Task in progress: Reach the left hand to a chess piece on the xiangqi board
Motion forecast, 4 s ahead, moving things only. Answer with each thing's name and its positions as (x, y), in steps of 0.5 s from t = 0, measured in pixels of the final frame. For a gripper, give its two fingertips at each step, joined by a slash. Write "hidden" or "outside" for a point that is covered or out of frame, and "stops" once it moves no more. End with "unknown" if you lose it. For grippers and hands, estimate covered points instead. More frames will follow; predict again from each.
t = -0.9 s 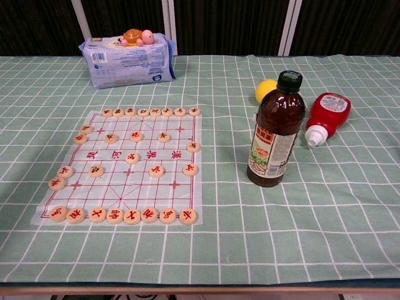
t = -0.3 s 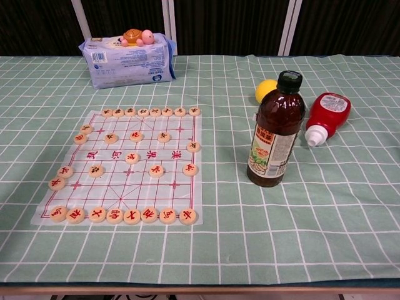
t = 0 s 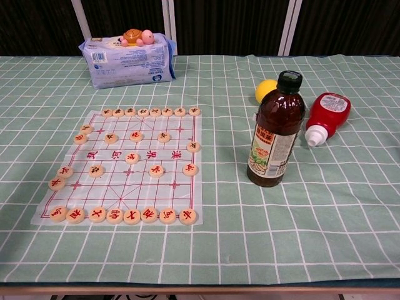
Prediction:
round wooden xiangqi piece: (57, 184) (57, 184) (57, 184) (57, 184) (57, 184) (65, 184) (77, 184) (86, 185) (89, 185)
black gripper with orange fingertips: outside (53, 164)/(6, 207) (56, 172)/(10, 214) (56, 179)/(11, 219) (56, 182)/(11, 221) (64, 183)/(19, 221) (76, 183)/(34, 221) (85, 183)/(43, 222) (89, 166)/(46, 217)

